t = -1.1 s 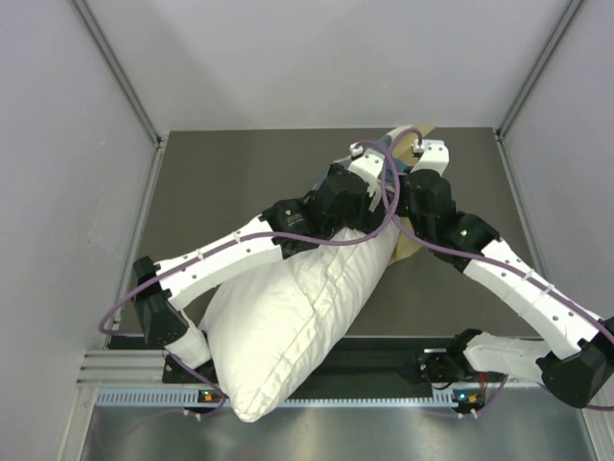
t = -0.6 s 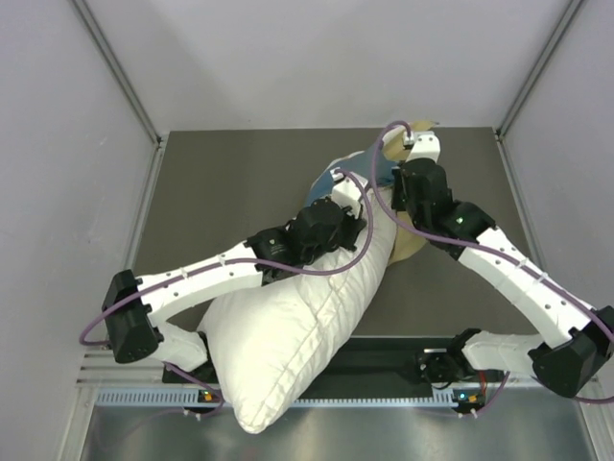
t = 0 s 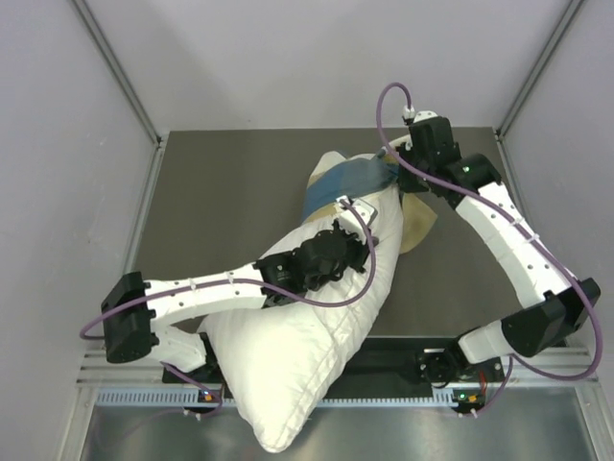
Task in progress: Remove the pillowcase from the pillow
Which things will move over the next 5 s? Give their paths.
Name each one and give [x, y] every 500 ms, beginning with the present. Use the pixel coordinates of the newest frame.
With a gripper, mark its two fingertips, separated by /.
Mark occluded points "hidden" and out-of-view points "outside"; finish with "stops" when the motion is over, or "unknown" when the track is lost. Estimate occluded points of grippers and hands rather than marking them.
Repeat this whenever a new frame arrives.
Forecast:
white pillow: [309, 309] [313, 331] [307, 347] [300, 334] [292, 325] [290, 324] stops
blue and tan pillowcase: [372, 189] [385, 215] [409, 249] [400, 233] [390, 217] [390, 215] [390, 216] [390, 216] [390, 217] [387, 220] [383, 223]
robot's left gripper: [375, 244]/[376, 245] [391, 275]/[392, 276] [389, 349]/[390, 350] [360, 270]/[361, 271] [356, 268]/[357, 269] [356, 272]/[357, 273] [355, 273]/[356, 274] [355, 274]/[356, 274] [349, 268]/[350, 269] stops
robot's right gripper: [401, 178]/[401, 178] [421, 183]/[421, 183] [485, 61]/[485, 61] [402, 216]/[430, 208] [356, 228]/[384, 211] [352, 213]/[382, 195] [350, 222]/[378, 202] [347, 219]/[375, 199] [354, 198]/[354, 198] [350, 190]/[351, 190] [354, 193]/[354, 193]

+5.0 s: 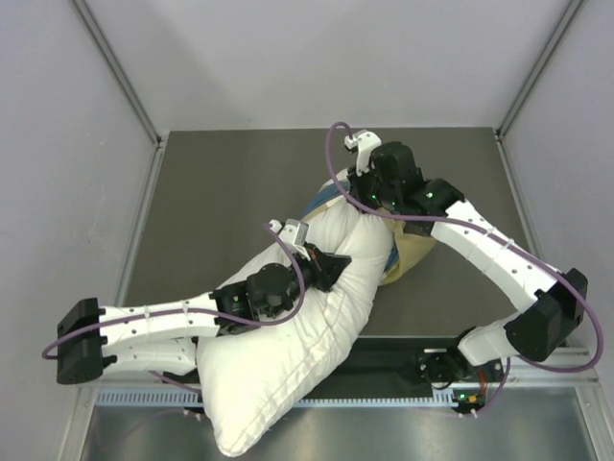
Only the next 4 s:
white pillow: [290, 320] [303, 317] [304, 318] [294, 309] [268, 264] [246, 237] [259, 233] [314, 272] [326, 282]
blue and tan pillowcase: [381, 223] [422, 226] [422, 193] [422, 194] [433, 193] [444, 205] [453, 228] [460, 231] [462, 233]
robot's left gripper: [347, 265]/[349, 266] [351, 307]/[352, 308] [342, 314]/[343, 314] [329, 262]/[330, 262] [268, 194]/[269, 194] [237, 166]/[238, 166] [214, 155]/[249, 148] [189, 163]/[226, 156] [177, 174]/[215, 166]
robot's right gripper: [354, 193]/[354, 193] [411, 165]/[411, 165] [455, 126]/[455, 126] [469, 138]/[469, 138] [519, 150]/[519, 150] [511, 172]/[516, 174] [482, 170]/[524, 182] [467, 174]/[508, 177] [461, 181]/[501, 182]

